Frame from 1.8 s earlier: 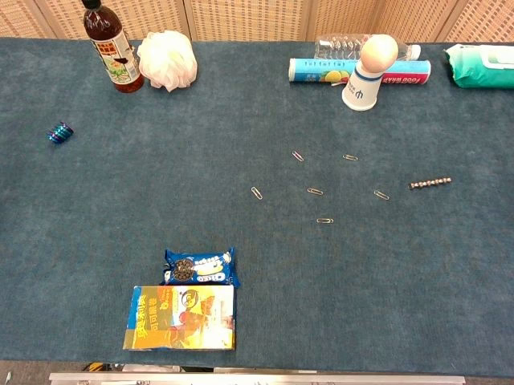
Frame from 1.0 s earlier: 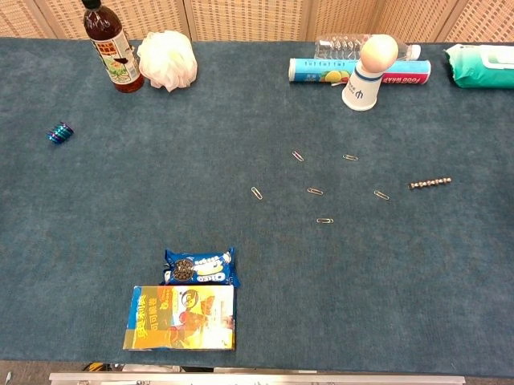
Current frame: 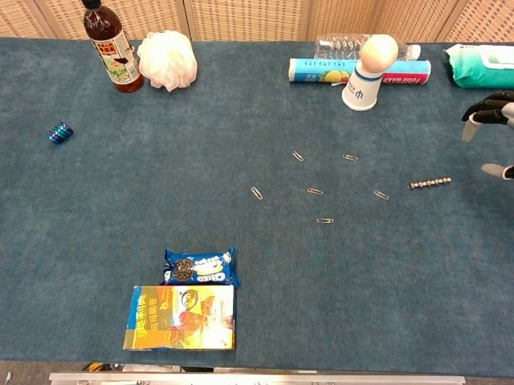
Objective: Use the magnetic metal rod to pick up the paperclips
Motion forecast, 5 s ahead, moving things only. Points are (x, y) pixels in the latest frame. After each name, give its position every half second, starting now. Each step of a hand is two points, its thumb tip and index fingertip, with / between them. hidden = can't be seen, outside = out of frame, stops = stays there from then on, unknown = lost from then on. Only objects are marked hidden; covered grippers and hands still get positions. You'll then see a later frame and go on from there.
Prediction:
silver five-fingered robot hand: (483, 168)/(466, 140) (472, 175)/(456, 151) (466, 181)/(452, 159) (464, 183)/(451, 162) (461, 185)/(449, 166) (457, 188)/(445, 169) (453, 185)/(442, 169) (453, 184)/(442, 169) (454, 183)/(443, 168) (452, 185)/(441, 171) (449, 186)/(440, 173)

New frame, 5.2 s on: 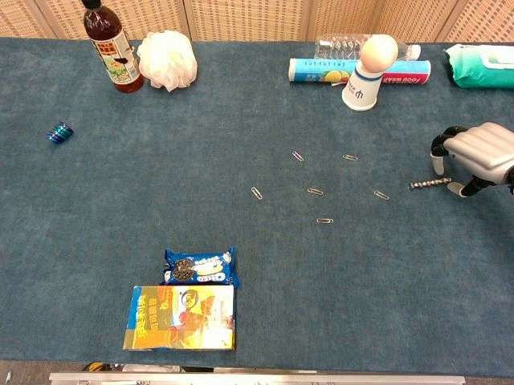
beaded magnetic metal rod: (430, 183) (430, 183) (430, 183) (430, 183) (429, 182) (422, 172) (401, 177) (399, 163) (387, 149) (376, 145) (364, 147)
silver paperclip: (381, 195) (381, 195) (381, 195) (381, 195) (381, 195) (381, 195) (380, 192) (381, 176) (371, 161) (361, 157) (350, 159)
silver five-fingered robot hand: (449, 185)/(440, 172) (446, 188)/(437, 176) (443, 187)/(437, 176) (444, 186)/(438, 176) (443, 182)/(439, 174) (435, 171)/(430, 163) (413, 176)/(408, 168) (410, 163)/(406, 155) (398, 148)/(394, 140) (386, 143)/(382, 134) (373, 146)/(369, 138)

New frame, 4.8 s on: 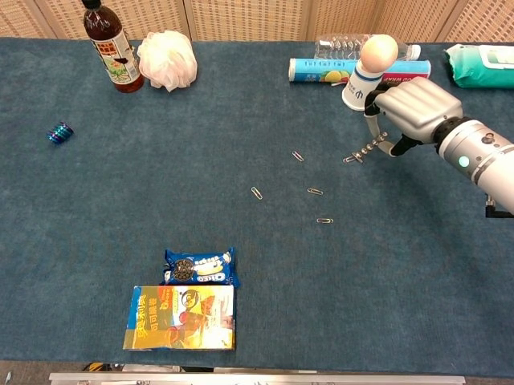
beaded magnetic metal rod: (371, 146) (353, 149) (338, 160) (330, 173) (331, 178) (335, 183) (342, 197) (344, 208) (355, 199) (383, 188) (406, 191)
silver paperclip: (357, 157) (339, 162) (325, 172) (318, 186) (320, 190) (322, 195) (329, 209) (331, 220) (341, 210) (369, 199) (385, 195)
silver paperclip: (350, 159) (337, 164) (322, 176) (315, 190) (318, 193) (319, 199) (325, 213) (328, 224) (337, 215) (365, 203) (384, 195)
silver paperclip: (315, 191) (315, 191) (315, 191) (315, 191) (316, 190) (318, 191) (325, 204) (326, 214) (336, 205) (365, 194) (382, 192)
silver paperclip: (324, 221) (324, 221) (324, 221) (324, 221) (324, 221) (324, 221) (324, 221) (325, 221) (336, 209) (364, 198) (381, 192)
silver five-fingered robot hand: (380, 144)/(376, 136) (363, 148)/(358, 140) (347, 159)/(342, 150) (339, 172)/(334, 164) (340, 178)/(334, 170) (342, 183)/(337, 175) (351, 198)/(344, 190) (353, 208)/(346, 200) (363, 199)/(357, 190) (392, 189)/(387, 180) (418, 197)/(389, 156)

